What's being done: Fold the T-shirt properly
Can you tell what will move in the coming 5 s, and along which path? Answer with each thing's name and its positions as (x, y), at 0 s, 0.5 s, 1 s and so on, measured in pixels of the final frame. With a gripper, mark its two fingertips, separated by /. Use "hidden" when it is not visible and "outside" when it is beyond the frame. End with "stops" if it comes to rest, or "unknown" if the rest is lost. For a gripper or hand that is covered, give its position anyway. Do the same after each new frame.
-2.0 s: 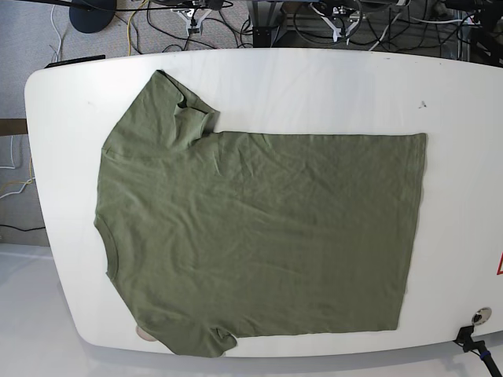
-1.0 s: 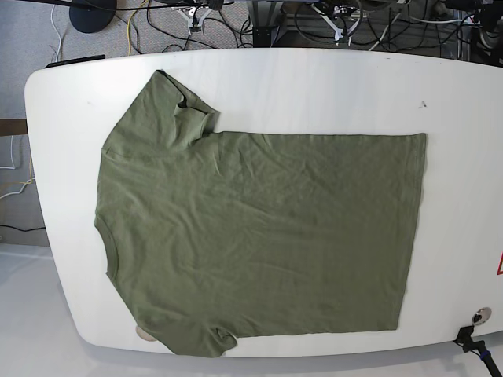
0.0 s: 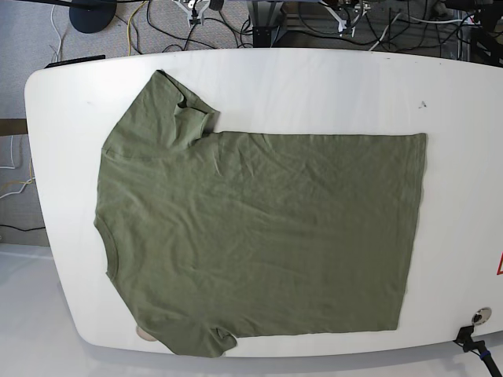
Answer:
robot's left gripper: (341, 8)/(341, 8) outside outside outside (422, 45)/(386, 40) (433, 93)/(398, 96) (437, 120)/(404, 122) (444, 121)/(412, 124) (444, 120)/(412, 123) (450, 120)/(419, 123) (441, 133)/(413, 138)
robot's right gripper: outside outside outside outside (192, 20)/(154, 24) (193, 79)/(155, 79) (155, 104)/(130, 90) (159, 95)/(138, 79) (173, 103)/(152, 89) (169, 96)/(169, 96) (167, 96)/(167, 96)

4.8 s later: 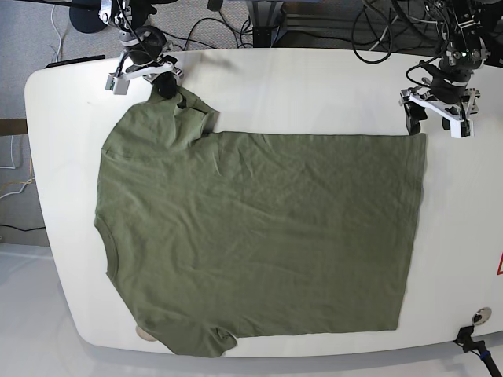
olive green T-shirt: (248, 225) (248, 225) (249, 223) (254, 212) (259, 202) (263, 185) (263, 182) (263, 201) (265, 211) (267, 216) (268, 216)
robot's left gripper: (446, 135)/(416, 139) (438, 141)/(411, 147) (429, 158)/(401, 163) (416, 157)/(415, 158) (418, 131)/(418, 131) (428, 78)/(427, 78) (429, 137)/(428, 137) (432, 169)/(432, 169) (434, 190)/(433, 190) (442, 212)/(432, 214) (456, 212)/(435, 217)
robot's right gripper: (167, 96)/(167, 96) (167, 96)/(167, 96) (167, 96)/(167, 96) (168, 99)/(167, 99) (166, 83)/(165, 83) (165, 38)/(165, 37) (171, 101)/(170, 101) (167, 166)/(167, 166) (155, 202)/(155, 202) (153, 222)/(153, 222) (165, 219)/(143, 214)

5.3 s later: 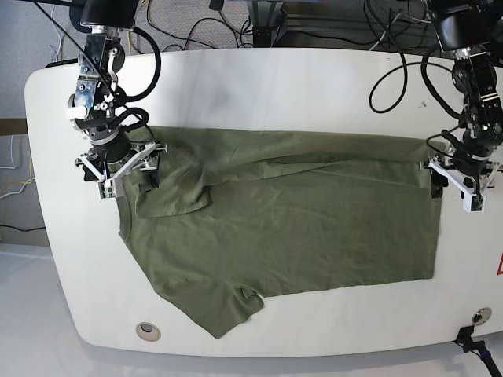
olive green T-shirt: (267, 215) (267, 215) (267, 215) (267, 215) (268, 215) (268, 214) (269, 187) (269, 159) (270, 148) stops
robot's left gripper: (462, 201)/(437, 200) (458, 185)/(432, 182) (459, 183)/(434, 181) (462, 169)/(439, 169) (446, 161)/(423, 159) (426, 155)/(425, 155) (425, 92)/(424, 92) (442, 97)/(423, 88) (483, 171)/(456, 160) (471, 217)/(447, 216) (451, 221)/(430, 224)
robot's right gripper: (153, 186)/(121, 188) (125, 164)/(96, 162) (125, 162)/(117, 161) (123, 161)/(122, 160) (125, 161)/(123, 161) (129, 149)/(127, 149) (125, 86)/(124, 86) (127, 84)/(120, 85) (135, 121)/(103, 126) (131, 164)/(99, 168) (132, 163)/(100, 166)

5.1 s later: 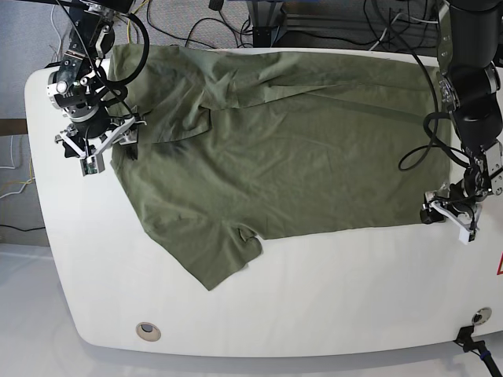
olive green T-shirt: (270, 148) (270, 148) (270, 148) (270, 148) (269, 148) (270, 142) (271, 124) (271, 111) (271, 106) stops
robot's left gripper: (447, 221)/(426, 225) (431, 223)/(429, 223) (430, 222)/(430, 223) (430, 222)/(429, 223) (429, 218)/(428, 218) (433, 222)/(432, 222) (438, 202)/(437, 202) (442, 166)/(441, 166) (460, 145)/(436, 137) (476, 189)/(447, 178) (473, 186)/(444, 176)
robot's right gripper: (132, 163)/(100, 166) (133, 201)/(103, 201) (154, 262)/(129, 257) (176, 248)/(152, 244) (175, 244)/(175, 244) (166, 239)/(165, 239) (152, 200)/(151, 200) (155, 154)/(154, 154) (170, 130)/(143, 141) (176, 192)/(145, 200) (186, 176)/(161, 181)

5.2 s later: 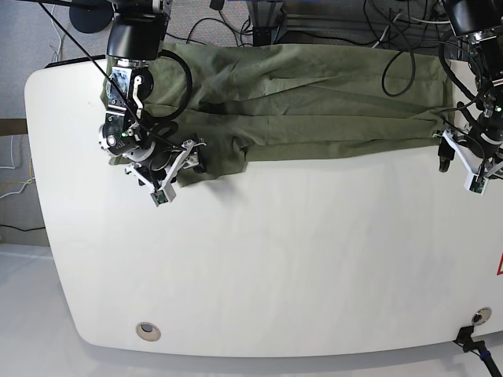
olive green T-shirt: (271, 105) (273, 103) (275, 102) (276, 99) (277, 98) (277, 98) (277, 104) (277, 133) (276, 140) stops
robot's left gripper: (473, 185)/(444, 175) (472, 181)/(443, 171) (472, 180)/(443, 171) (459, 180)/(430, 169) (432, 178)/(403, 159) (398, 135)/(378, 119) (389, 113)/(389, 112) (386, 156)/(386, 156) (444, 188)/(418, 173) (462, 185)/(437, 177) (461, 151)/(437, 148)
robot's right gripper: (201, 174)/(176, 181) (201, 175)/(200, 176) (196, 116)/(195, 116) (219, 90)/(194, 108) (217, 137)/(191, 156) (186, 130)/(162, 144) (187, 109)/(186, 110) (185, 144)/(184, 145) (183, 151)/(183, 151) stops

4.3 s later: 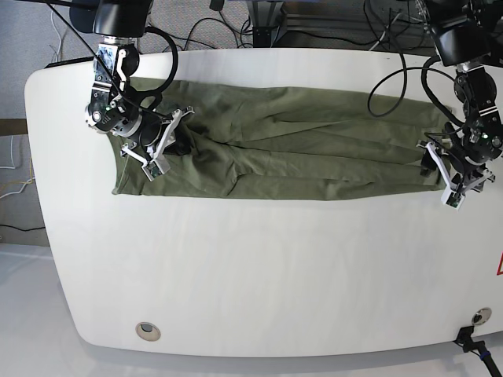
olive green T-shirt: (275, 142) (275, 142) (275, 142) (275, 142) (267, 142) (248, 143) (238, 144) (241, 144) (246, 144) stops
robot's left gripper: (449, 191)/(424, 180) (481, 155)/(456, 152) (451, 156)/(428, 153) (426, 159)/(425, 159) (406, 165)/(404, 164) (324, 170)/(323, 169) (273, 176)/(269, 172) (243, 174)/(226, 154) (320, 202)/(301, 183) (302, 185)/(286, 169) (321, 186)/(303, 166)
robot's right gripper: (184, 151)/(183, 152) (184, 151)/(183, 151) (184, 151)/(183, 151) (184, 151)/(183, 151) (184, 151)/(183, 151) (188, 152)/(188, 152) (190, 152)/(190, 152) (202, 151)/(202, 151) (202, 151)/(201, 151) (202, 151)/(201, 151) (202, 155)/(201, 155)

